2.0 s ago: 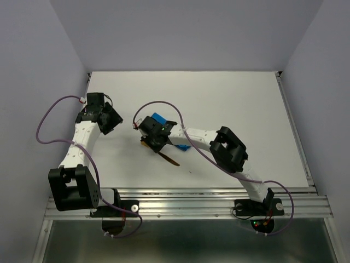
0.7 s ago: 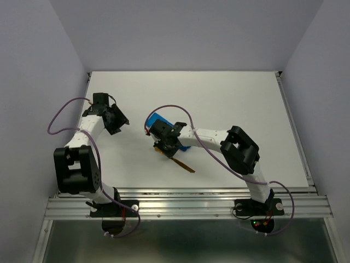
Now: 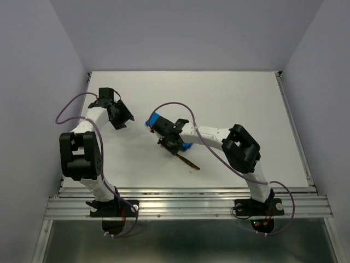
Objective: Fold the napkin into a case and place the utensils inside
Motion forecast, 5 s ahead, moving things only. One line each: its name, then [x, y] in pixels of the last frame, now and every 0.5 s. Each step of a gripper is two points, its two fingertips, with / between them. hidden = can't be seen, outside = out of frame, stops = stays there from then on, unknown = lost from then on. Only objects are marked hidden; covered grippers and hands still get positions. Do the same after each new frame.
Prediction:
gold knife: [180, 157] [182, 151] [184, 144] [188, 143] [189, 143] [189, 144] [188, 144] stops
robot's left gripper: [126, 126]/[134, 120] [127, 125]/[134, 120] [130, 122]/[137, 116] [137, 119]/[145, 114] [141, 119]/[148, 114] [143, 119]/[150, 115] [144, 121]/[151, 116] stops
robot's right gripper: [175, 152]/[175, 152] [174, 145]/[174, 145] [180, 138]/[180, 138] [185, 137]/[185, 137] [184, 138]/[184, 138] [185, 139]/[185, 139] [182, 140]/[182, 140] [184, 141]/[184, 141] [184, 142]/[185, 141] [182, 142]/[184, 140] [182, 144]/[184, 142]

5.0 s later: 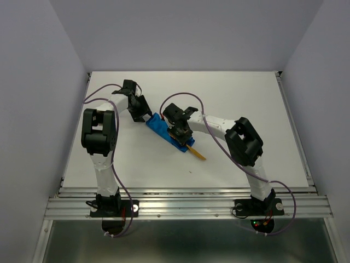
gold knife: [188, 146] [188, 147] [189, 148] [190, 149] [190, 150] [190, 150] [186, 147] [183, 145] [180, 143] stops
robot's right gripper: [182, 144]/[184, 142] [183, 144]/[184, 143] [185, 145]/[185, 144] [186, 145]/[187, 144] [188, 145]/[188, 145] [184, 145]/[185, 144] [181, 144]/[181, 144] [177, 142]/[178, 141] [173, 139]/[175, 137] [175, 141]/[179, 137] [182, 145]/[185, 141]

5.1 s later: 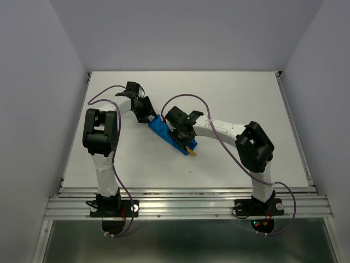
gold knife: [179, 142] [179, 142] [179, 142] [179, 140] [176, 138] [174, 136] stops
robot's left gripper: [151, 122]/[158, 117] [151, 122]/[158, 117] [151, 122]/[158, 117] [151, 122]/[158, 117] [151, 122]/[158, 117] [151, 122]/[158, 118] [151, 122]/[158, 118] [151, 122]/[159, 118] [152, 122]/[159, 118] [152, 122]/[159, 118] [139, 115]/[147, 110]
robot's right gripper: [182, 147]/[186, 143] [182, 147]/[186, 144] [183, 147]/[185, 145] [182, 145]/[184, 143] [178, 142]/[181, 140] [176, 142]/[178, 140] [175, 141]/[177, 139] [174, 141]/[178, 137] [174, 135]/[179, 132] [193, 130]/[209, 127] [219, 114]/[237, 121]

